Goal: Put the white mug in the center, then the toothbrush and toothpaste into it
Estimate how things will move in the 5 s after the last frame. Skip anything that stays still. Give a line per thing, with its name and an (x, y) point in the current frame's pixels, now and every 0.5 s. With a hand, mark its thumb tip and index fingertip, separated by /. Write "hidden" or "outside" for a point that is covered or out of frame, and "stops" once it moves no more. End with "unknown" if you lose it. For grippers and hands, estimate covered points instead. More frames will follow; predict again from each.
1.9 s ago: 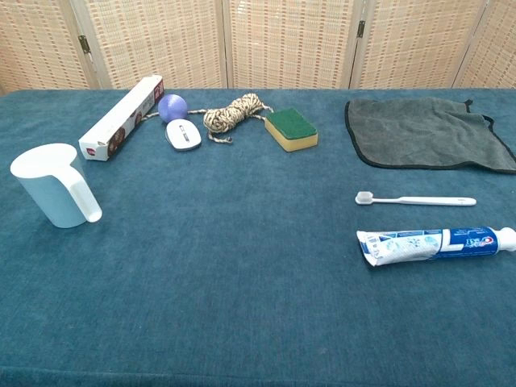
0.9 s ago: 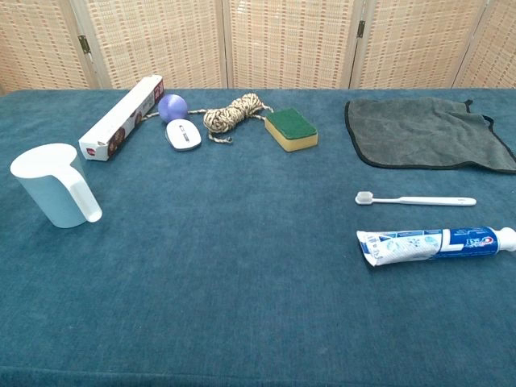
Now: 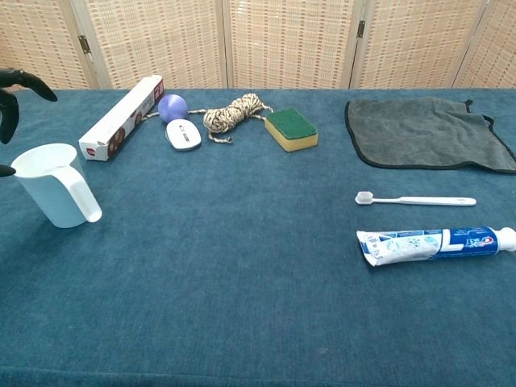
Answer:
white mug: (56, 185) (56, 185) (56, 185) (54, 186) (49, 195) (44, 198) stops
left robot hand: (14, 171)/(55, 99) (42, 202)/(96, 137) (61, 221)/(115, 165) (37, 232)/(83, 190) (0, 255)/(38, 216) (0, 258)/(15, 219) (21, 214)/(63, 131) (34, 146)/(40, 117) (35, 166)/(37, 135) (60, 172)/(66, 136) (73, 198)/(87, 144)

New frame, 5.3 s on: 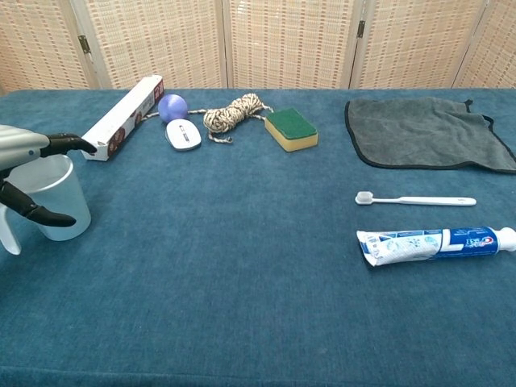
white mug: (45, 198) (55, 194) (109, 180) (181, 175) (228, 180) (257, 187) (265, 189) stops
left robot hand: (74, 221)/(95, 151) (61, 215)/(88, 167) (110, 203)/(141, 158) (178, 200)/(214, 156) (228, 204)/(263, 156) (261, 210)/(292, 153) (262, 179)/(289, 100) (120, 120)/(141, 33) outside outside outside
right robot hand: outside outside outside outside outside outside outside outside outside (496, 218)/(431, 152) (460, 244)/(397, 186)

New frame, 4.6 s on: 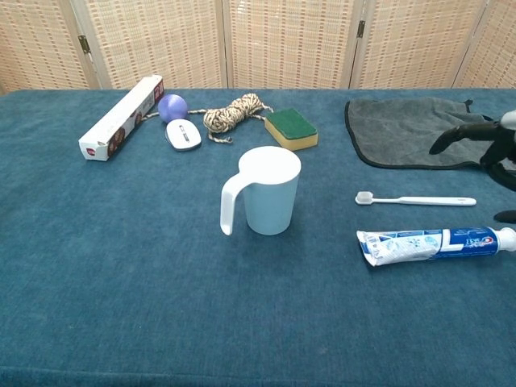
white toothbrush: (414, 200) (414, 200) (414, 200) (414, 200) (414, 200) (415, 200) (402, 186) (358, 126) (293, 62) (256, 77) (256, 136)
right robot hand: (496, 218)/(431, 152) (447, 253)/(385, 198) (434, 215)/(395, 181) (421, 193)/(402, 176) (413, 198)/(404, 187) (409, 204)/(404, 194) (399, 191)/(395, 181) (359, 134)/(357, 123) (294, 72)/(295, 60) (257, 86)/(258, 76) (259, 116)/(252, 104)

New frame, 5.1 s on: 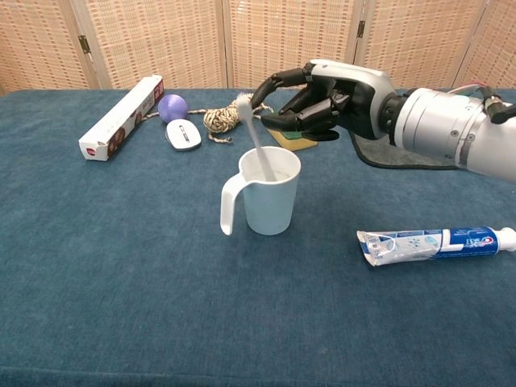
white toothbrush: (258, 149) (244, 169) stops
toothpaste tube: (433, 245) (433, 245) (433, 245) (433, 245) (433, 245) (420, 240) (400, 200) (371, 95) (325, 28) (282, 64) (277, 106)
right robot hand: (263, 120)/(253, 106) (306, 114)/(276, 71) (430, 213)/(368, 149) (473, 268)/(413, 214) (437, 263)/(399, 230) (412, 251)/(385, 227) (395, 204)/(382, 181) (384, 86)/(381, 68) (344, 0)/(337, 0) (293, 41)/(285, 15) (288, 81)/(279, 55)

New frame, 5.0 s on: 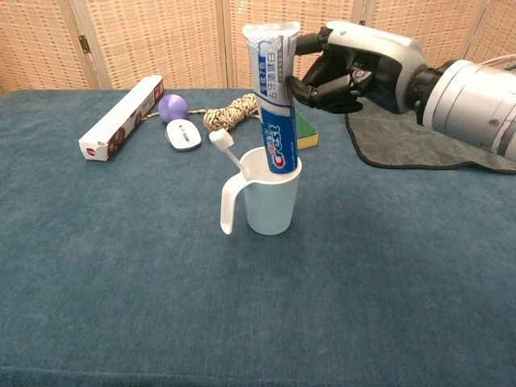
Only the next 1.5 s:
white toothbrush: (244, 171) (244, 175) (257, 162) (244, 174)
toothpaste tube: (277, 106) (268, 131) (267, 145) (266, 148)
right robot hand: (288, 81)/(279, 55) (279, 115)/(269, 80) (292, 106)/(268, 51) (369, 60)/(334, 6)

